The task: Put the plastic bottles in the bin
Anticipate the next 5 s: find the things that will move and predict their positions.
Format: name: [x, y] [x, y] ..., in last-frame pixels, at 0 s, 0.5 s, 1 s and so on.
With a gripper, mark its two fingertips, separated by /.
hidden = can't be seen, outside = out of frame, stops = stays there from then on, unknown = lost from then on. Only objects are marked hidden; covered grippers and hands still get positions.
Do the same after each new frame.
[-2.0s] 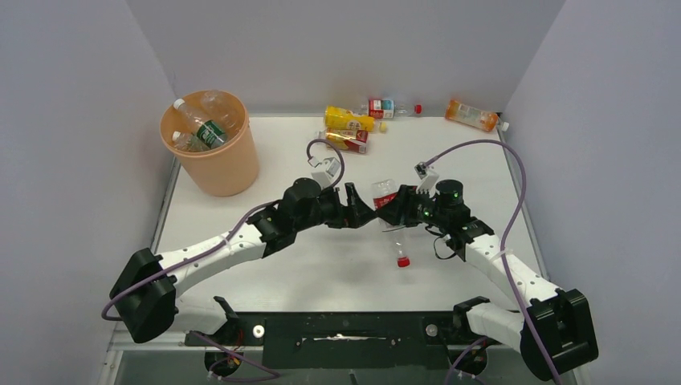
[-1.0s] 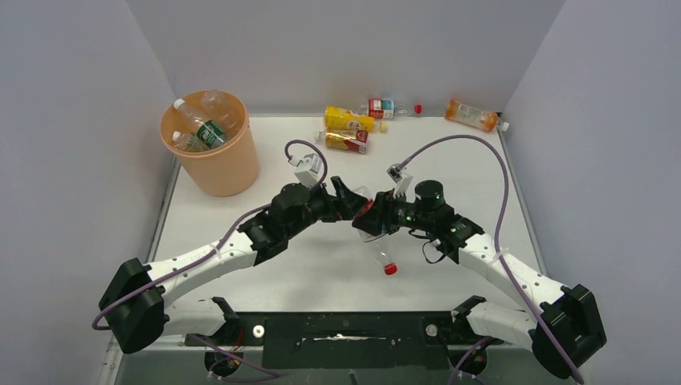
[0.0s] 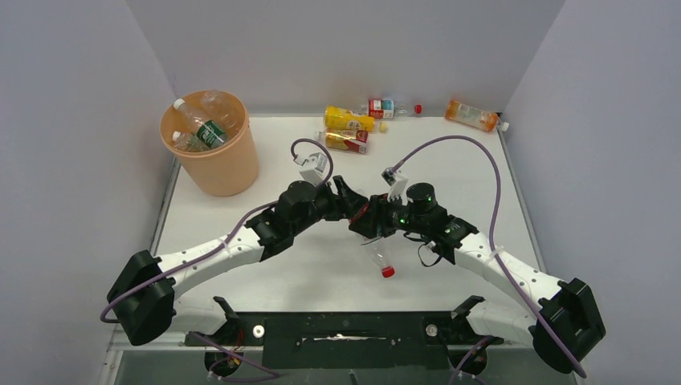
clear bottle with red label and red cap: [370, 231] [369, 230] [338, 202] [258, 147] [212, 125] [202, 127] [194, 128] [195, 124] stops
robot's left gripper: [349, 200]/[366, 199] [350, 198]/[367, 197] [321, 180]/[339, 177] [216, 113]/[235, 104] [133, 107]/[149, 91] [132, 107]/[146, 91] [143, 124]/[159, 105] [143, 123]/[160, 102] [171, 119]/[185, 101] [182, 118]/[197, 102] [220, 118]/[240, 104]
robot's right gripper: [351, 226]/[362, 222] [344, 230]/[364, 222] [353, 223]/[376, 214] [365, 222]/[390, 212] [365, 224]/[390, 215] [365, 225]/[390, 216] [363, 226]/[388, 217] stops

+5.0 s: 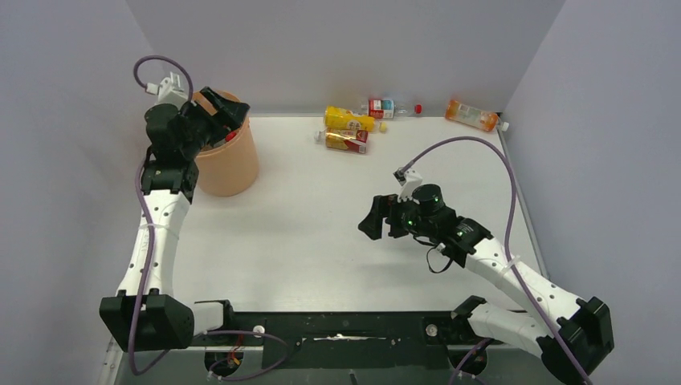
amber bottle with red and gold label: [344, 140] [344, 140] [344, 140] [344, 140] [342, 149] [339, 172] [334, 198] [329, 210] [322, 214] [317, 215] [316, 215]
robot's left gripper: [226, 118]/[247, 105] [306, 123]/[332, 118] [330, 112]/[356, 111] [334, 126]/[358, 129] [338, 130]/[362, 133] [329, 157]/[353, 156] [325, 185]/[348, 182] [318, 196]/[342, 193] [312, 199]/[337, 196] [310, 188]/[336, 187] [306, 188]/[333, 188]
robot's right gripper: [360, 225]/[386, 219] [379, 205]/[406, 205] [388, 220]/[415, 220] [388, 226]/[415, 226] [387, 228]/[413, 228] [378, 228]/[404, 229] [365, 231]/[390, 233] [355, 218]/[380, 222] [348, 205]/[373, 208] [337, 198]/[360, 200] [373, 199]/[401, 201]

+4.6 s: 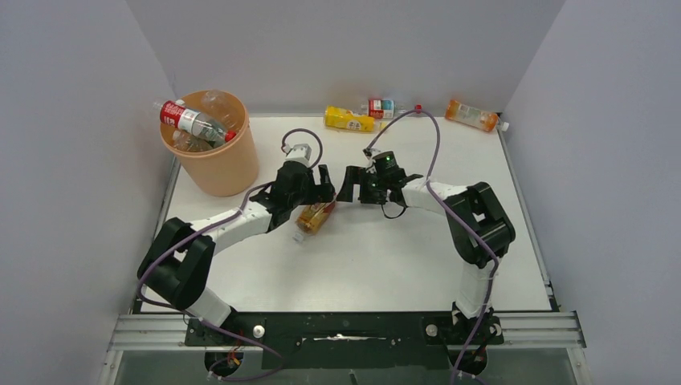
amber bottle with red and gold label: [316, 215] [316, 215] [315, 216] [315, 213] [305, 179] [255, 123] [235, 100] [232, 97] [231, 106] stops
robot's left gripper: [306, 189]/[333, 188] [309, 189]/[336, 191] [316, 190]/[342, 197] [317, 190]/[335, 196] [315, 161]/[334, 167] [239, 89]/[262, 88] [222, 57]/[245, 55] [204, 52]/[228, 48] [211, 80]/[234, 76] [209, 84]/[240, 79] [202, 70]/[234, 63]
robot's right gripper: [339, 198]/[362, 200] [380, 207]/[408, 209] [389, 226]/[417, 227] [386, 228]/[414, 230] [384, 233]/[411, 234] [377, 237]/[403, 238] [372, 243]/[398, 243] [372, 244]/[399, 246] stops

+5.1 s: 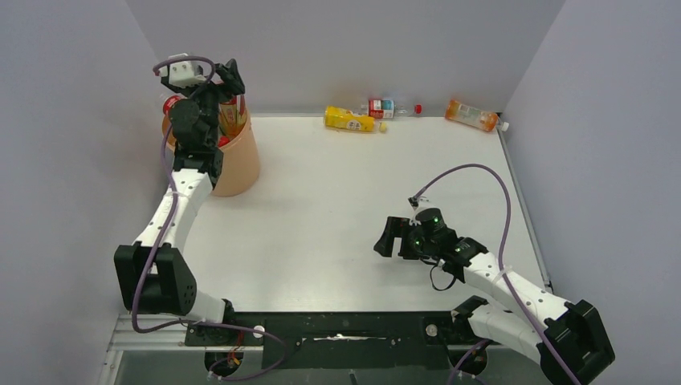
robot's left gripper: [200, 66]/[232, 59] [253, 69]/[286, 69] [319, 98]/[347, 100] [341, 103]/[365, 110] [330, 99]/[352, 105] [335, 114]/[354, 120] [332, 164]/[350, 169] [346, 95]/[366, 101] [354, 115]/[372, 118] [364, 105]/[384, 112] [359, 126]/[378, 135]
robot's right gripper: [375, 247]/[401, 249] [377, 244]/[403, 246] [389, 234]/[417, 238] [386, 236]/[414, 242] [373, 240]/[401, 245] [370, 238]/[396, 243] [370, 234]/[396, 238] [370, 234]/[397, 237] [369, 229]/[396, 232] stops

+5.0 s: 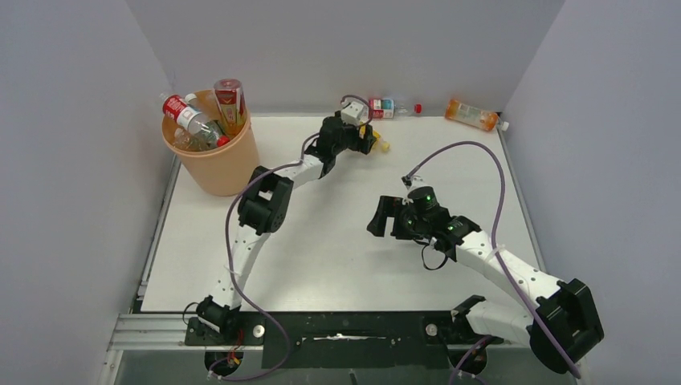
yellow bottle: [361, 132] [349, 148] [339, 157] [335, 165] [331, 172] [328, 172] [325, 170] [322, 180] [320, 188] [316, 187] [309, 192]
robot's left gripper: [356, 131]/[375, 140] [327, 163]/[350, 172] [302, 176]/[328, 178] [286, 175]/[313, 174] [281, 178]/[308, 177] [279, 177]/[306, 175] [281, 177]/[308, 176] [289, 177]/[315, 172] [298, 186]/[318, 176] [287, 185]/[307, 173] [286, 182]/[305, 169]
robot's right gripper: [368, 228]/[395, 230] [363, 212]/[391, 213] [359, 164]/[386, 165] [352, 175]/[377, 169] [347, 182]/[368, 170] [342, 187]/[358, 174] [340, 198]/[348, 191] [345, 210]/[352, 205] [333, 222]/[341, 216] [331, 222]/[340, 215] [322, 232]/[330, 225]

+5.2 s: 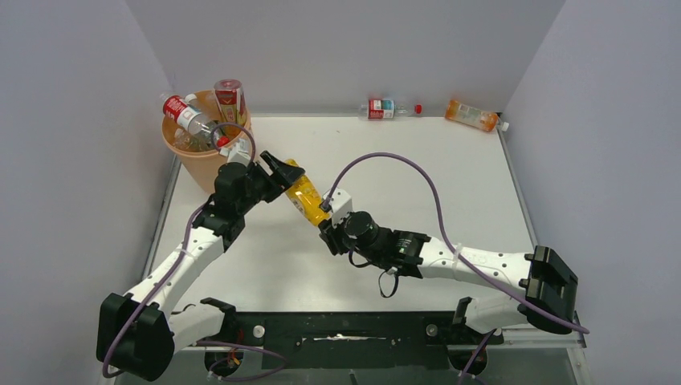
yellow bottle: [306, 197] [281, 160] [222, 114] [179, 112] [163, 106] [163, 107] [167, 117] stops
robot's left gripper: [288, 180]/[302, 170] [272, 145]/[286, 138] [190, 85]/[212, 80] [124, 99]/[147, 87] [116, 93]/[137, 81] [112, 86]/[134, 76] [131, 101]/[151, 92] [130, 103]/[157, 91] [126, 103]/[157, 87] [93, 67]/[128, 44] [190, 60]/[223, 51]
robot's right gripper: [322, 233]/[330, 225] [314, 243]/[340, 219] [320, 238]/[347, 216] [315, 250]/[341, 228] [311, 261]/[334, 238] [311, 264]/[333, 241] [315, 267]/[338, 244] [318, 267]/[341, 245] [318, 265]/[341, 243] [321, 263]/[345, 241] [348, 212]/[377, 201]

